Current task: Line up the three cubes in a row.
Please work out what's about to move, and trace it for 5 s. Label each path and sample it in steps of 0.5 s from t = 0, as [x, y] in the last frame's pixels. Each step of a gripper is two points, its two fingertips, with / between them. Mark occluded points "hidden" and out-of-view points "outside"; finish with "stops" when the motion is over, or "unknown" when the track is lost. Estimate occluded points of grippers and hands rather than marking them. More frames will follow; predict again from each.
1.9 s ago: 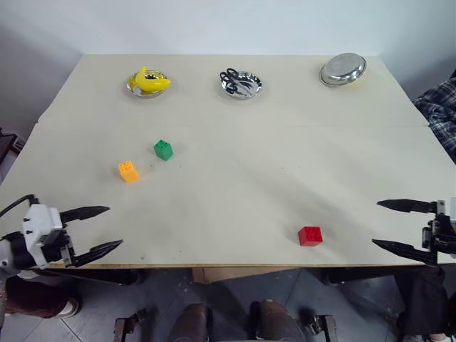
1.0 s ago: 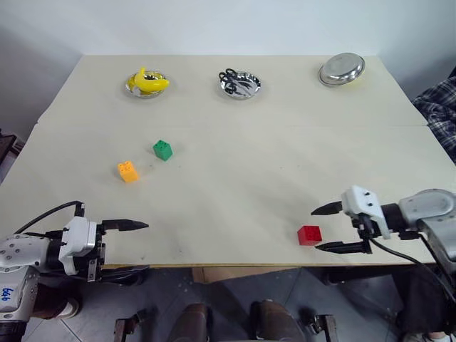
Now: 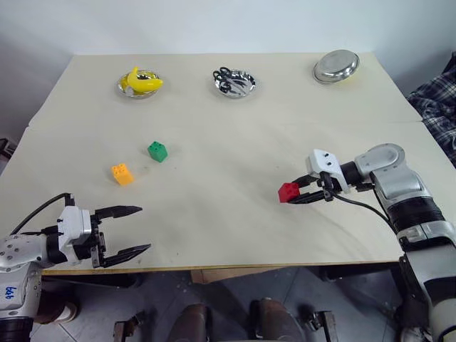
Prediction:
red cube: [289, 192] [287, 191] [286, 192] [288, 193] [291, 194] [291, 194] [292, 194] [293, 194] [295, 195] [300, 196] [304, 196]
green cube: [157, 152] [156, 152] [156, 152] [159, 151] [163, 150] [163, 150] [168, 152] [191, 168] [214, 184] [241, 192] [258, 194]
orange cube: [122, 174] [120, 175] [121, 175] [124, 173] [128, 172] [128, 172] [128, 172] hidden hidden [144, 165] [144, 165]
left gripper: [142, 209]/[151, 244] [143, 208]/[152, 244] [142, 209]/[152, 244] [76, 224]/[103, 241] [80, 206]/[107, 214] [132, 167]/[147, 172] [167, 148]/[180, 156] [192, 162]/[198, 173] [217, 177]/[216, 189] [242, 184]/[241, 198] [258, 185]/[259, 199]
right gripper: [289, 185]/[287, 202] [285, 180]/[286, 201] [280, 177]/[285, 204] [308, 169]/[308, 204] [318, 179]/[316, 218] [315, 184]/[311, 223] [317, 189]/[312, 227] [329, 194]/[324, 233] [341, 200]/[336, 239] [361, 206]/[354, 245] [368, 210]/[360, 248]

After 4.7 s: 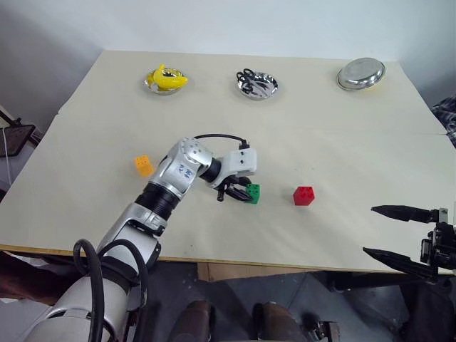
red cube: [304, 196] [304, 196] [301, 195] [296, 193] [295, 193] [294, 193] [294, 193] [293, 193] [297, 194] stops
green cube: [252, 194] [262, 194] [260, 195] [255, 195] [254, 196] [253, 196] [253, 196] [252, 196] [255, 196] stops
orange cube: [144, 165] [144, 165] [140, 166] [137, 169] [132, 170] [132, 170] [131, 170] [131, 170] [167, 180] [212, 195] [216, 194]
left gripper: [252, 185]/[253, 199] [262, 185]/[263, 199] [261, 181]/[262, 205] [204, 149]/[208, 180] [83, 171]/[110, 193] [66, 197]/[95, 211] [105, 169]/[126, 186] [129, 163]/[142, 178] [166, 174]/[172, 188] [212, 187]/[215, 204] [212, 184]/[214, 204]
right gripper: [370, 209]/[363, 248] [366, 210]/[358, 249] [361, 211]/[353, 249] [342, 193]/[334, 231] [320, 181]/[313, 219] [316, 181]/[309, 219] [320, 186]/[314, 224] [324, 191]/[317, 228] [342, 197]/[334, 235] [363, 207]/[352, 244] [357, 208]/[346, 245]

